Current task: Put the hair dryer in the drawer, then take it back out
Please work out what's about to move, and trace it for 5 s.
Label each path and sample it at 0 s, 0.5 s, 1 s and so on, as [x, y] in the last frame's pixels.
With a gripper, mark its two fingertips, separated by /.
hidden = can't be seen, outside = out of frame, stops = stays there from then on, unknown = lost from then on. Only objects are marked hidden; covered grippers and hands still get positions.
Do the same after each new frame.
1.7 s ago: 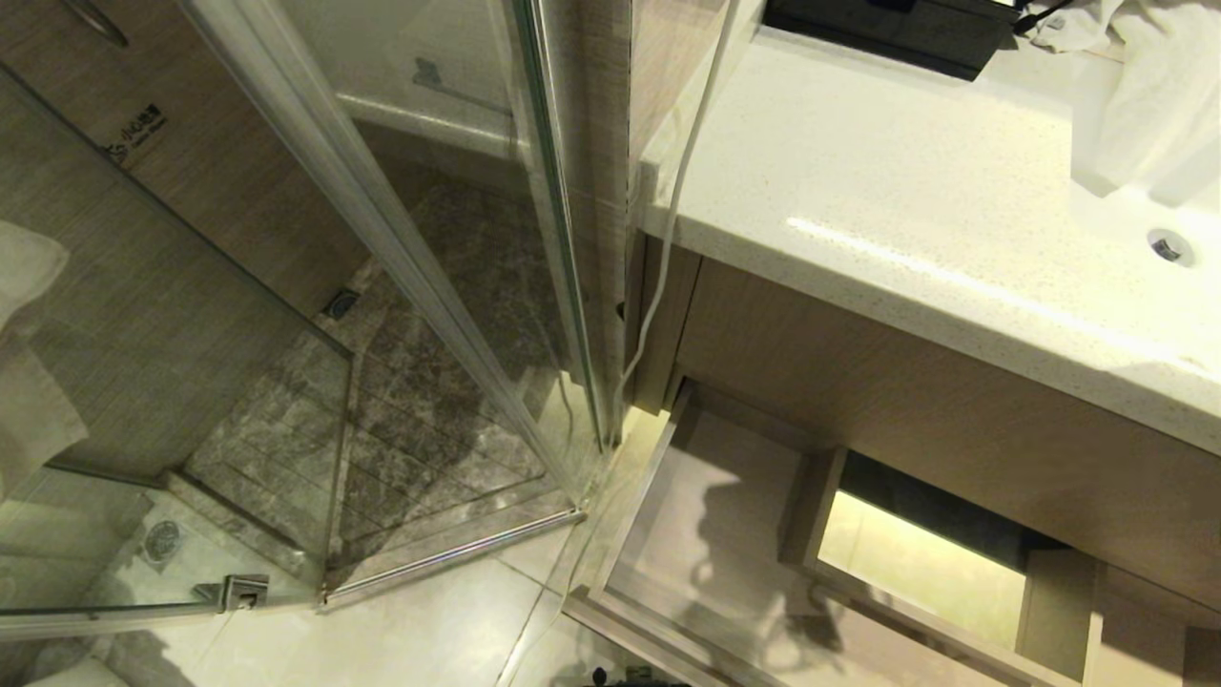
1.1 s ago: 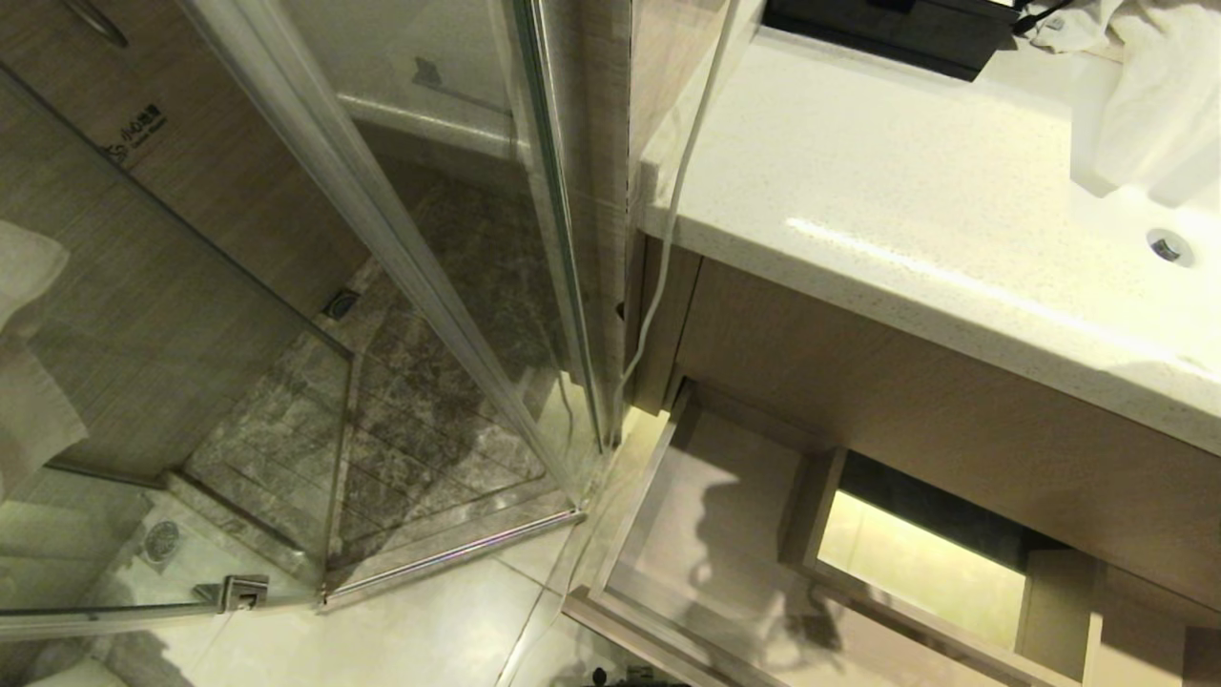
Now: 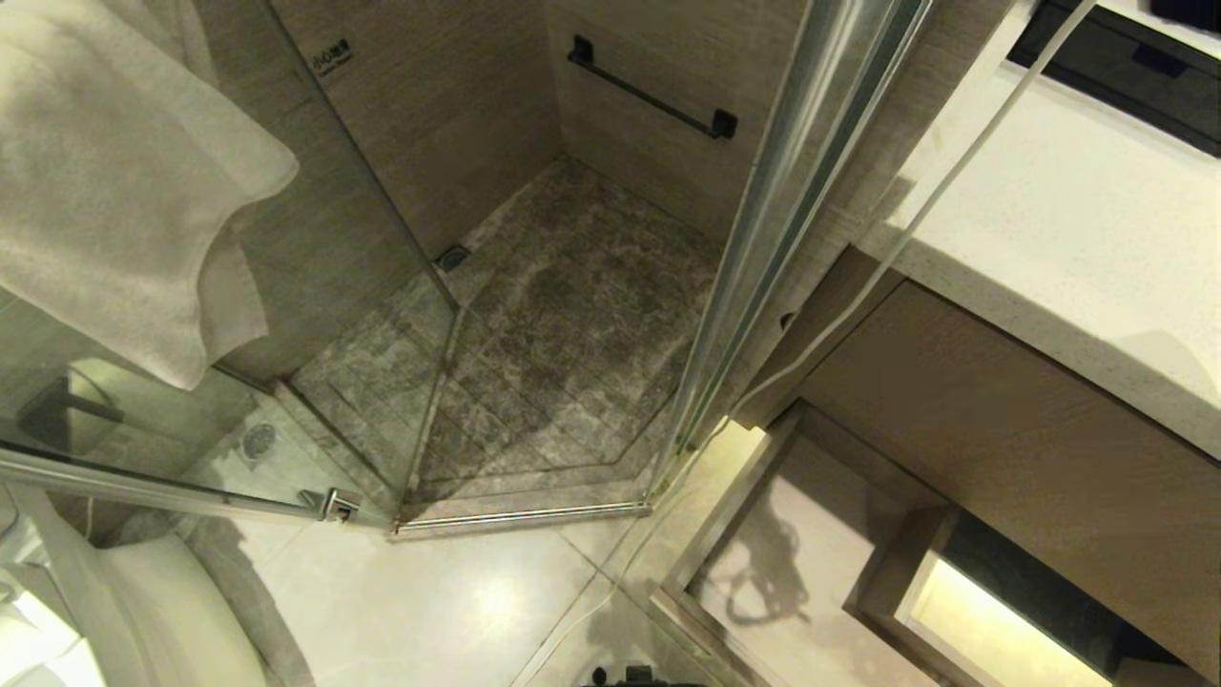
wooden vanity drawer: [931, 647] [908, 617] [859, 585] [802, 556] [775, 546] [778, 546] [770, 516] [764, 480] [765, 467] [770, 458] [781, 448]

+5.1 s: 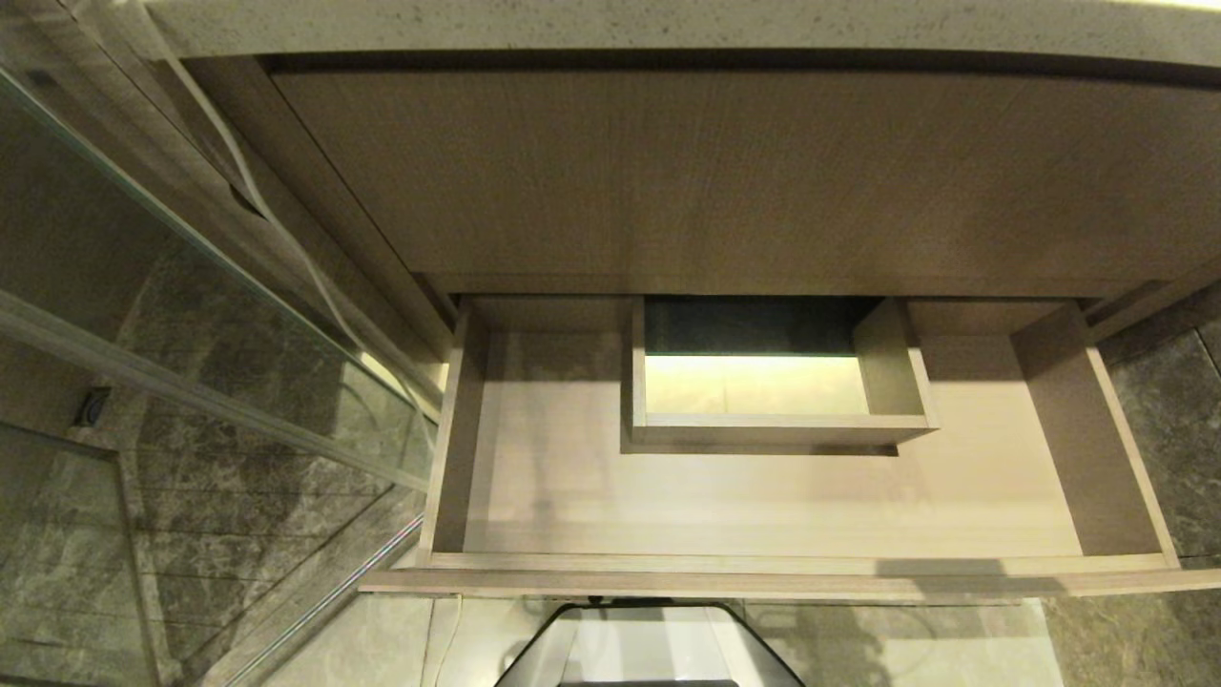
white hair dryer with coiled cord: hidden hidden hidden hidden [1219, 331] [1215, 367] [1203, 396] [1186, 422] [1140, 445] [1107, 446] [1086, 442]
wooden vanity drawer: [784, 445] [790, 456] [796, 467] [801, 477] stops
right gripper: outside outside outside outside outside outside outside [1133, 357]/[1150, 424] [1083, 363]/[1099, 428] [1051, 368]/[1066, 432] [1033, 373]/[1048, 436]

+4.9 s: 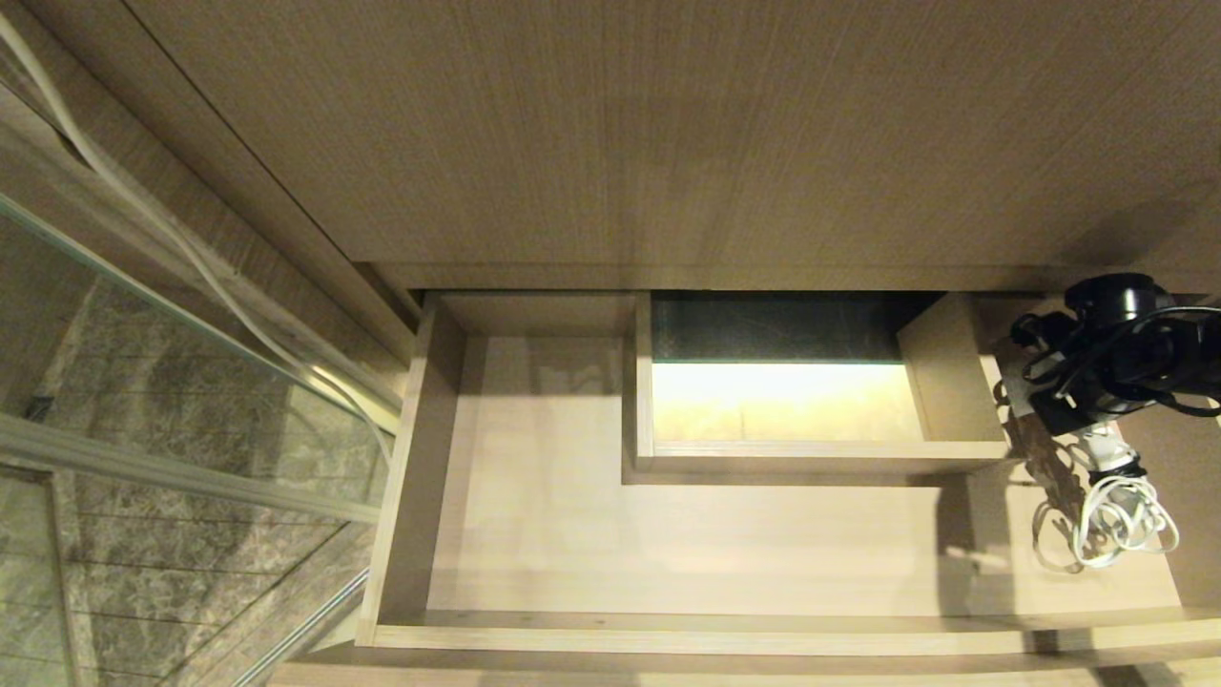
right gripper: [1032, 372]/[1047, 435] [1035, 382]/[1049, 445] [1034, 385]/[1048, 448] [1032, 386]/[1047, 449] [1030, 387]/[1045, 450] [1036, 370]/[1050, 442] [1054, 353]/[1067, 434] [1137, 342]/[1162, 424] outside outside outside

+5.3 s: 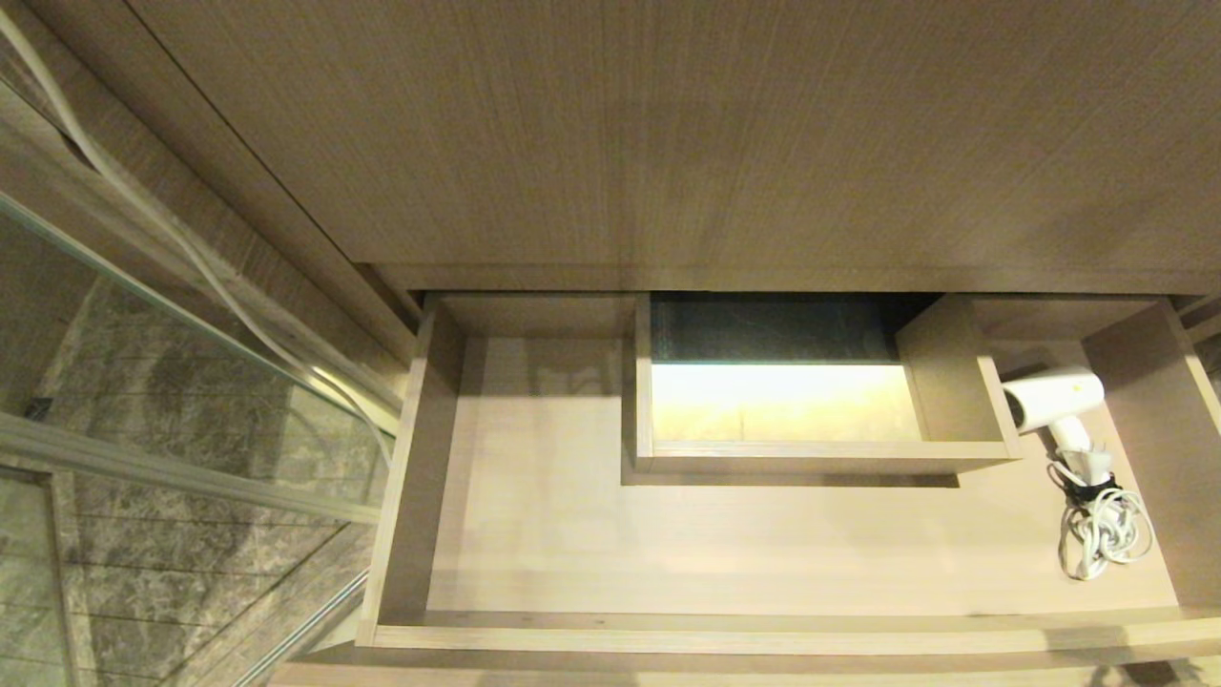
white hair dryer with coiled cord: [1076, 452] [1076, 452] [1076, 452] [1075, 451] [1068, 435] [1048, 372] [1027, 309] [1013, 267] hidden hidden hidden
wooden vanity drawer: [801, 477] [801, 477] [801, 477] [801, 476] [799, 460] [791, 398] [782, 337] [776, 290] [774, 274] [773, 262] [773, 260]
right gripper: outside outside [1215, 572]/[1219, 668] [1196, 567]/[1208, 657] [1196, 544]/[1208, 634] [1183, 477]/[1193, 566] [1170, 411]/[1179, 499] [1159, 367]/[1170, 456] [1150, 369]/[1171, 461] [1152, 374]/[1188, 468] [1163, 387]/[1188, 453]

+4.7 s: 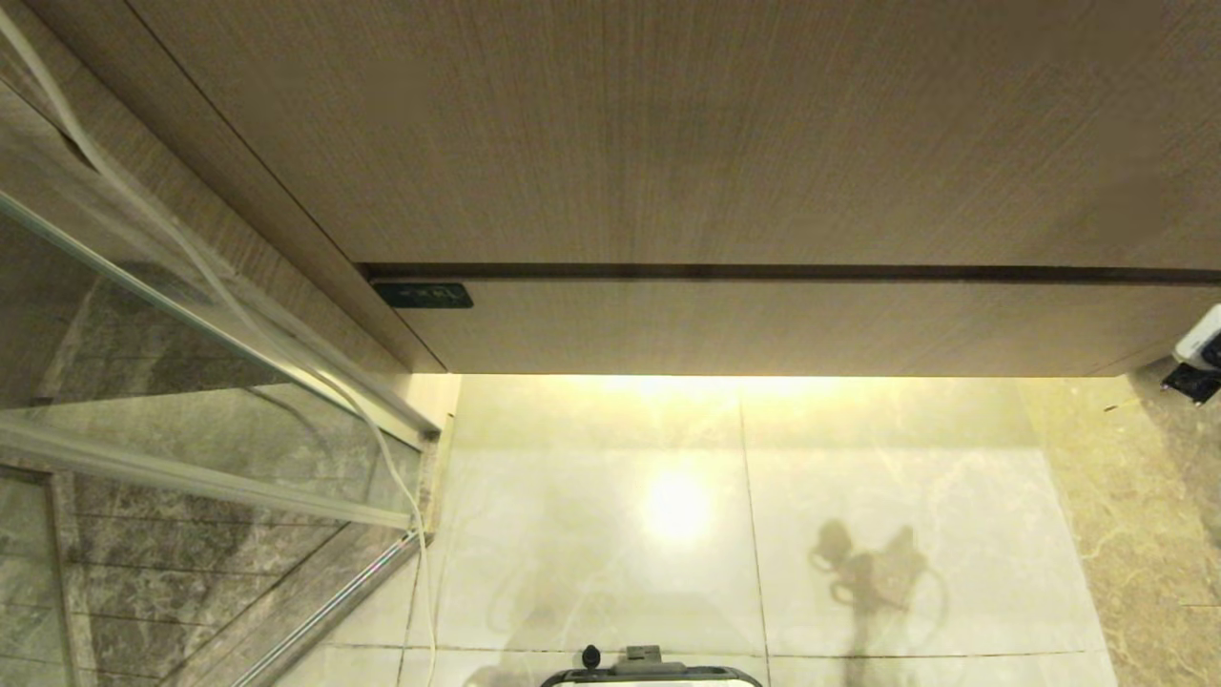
right gripper: [1162, 380]/[1211, 475] [1163, 392]/[1167, 434] [1093, 379]/[1081, 436] [1003, 359]/[985, 448] [941, 340]/[919, 448] [934, 325]/[919, 434] [926, 308]/[907, 408] [920, 296]/[891, 388] [911, 278]/[881, 371] [900, 270]/[870, 363] [893, 272]/[861, 364]

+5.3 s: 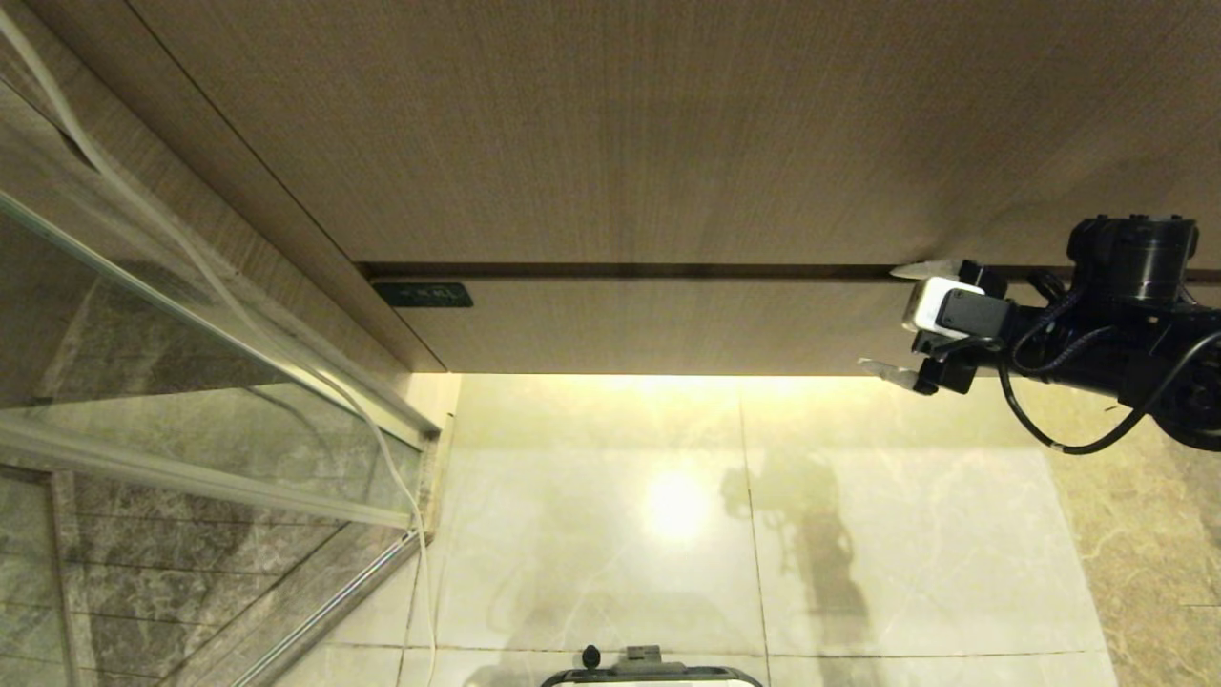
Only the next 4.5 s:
white hair dryer with coiled cord: hidden hidden hidden hidden hidden [1025, 315] [1025, 315] [1033, 336] [1041, 358] [1050, 382]
wooden vanity drawer: [773, 260] [773, 260] [773, 260] [773, 263] [776, 307] [782, 349] [782, 349] [785, 367] [788, 385] [791, 409]
right gripper: [889, 271]/[857, 361] [886, 273]/[852, 360] [883, 275]/[847, 359] [877, 280]/[843, 363] [893, 355]/[874, 426] [916, 401]/[910, 454] [1009, 406]/[1019, 475] [1087, 423]/[1105, 496] [1165, 440]/[1190, 516] outside

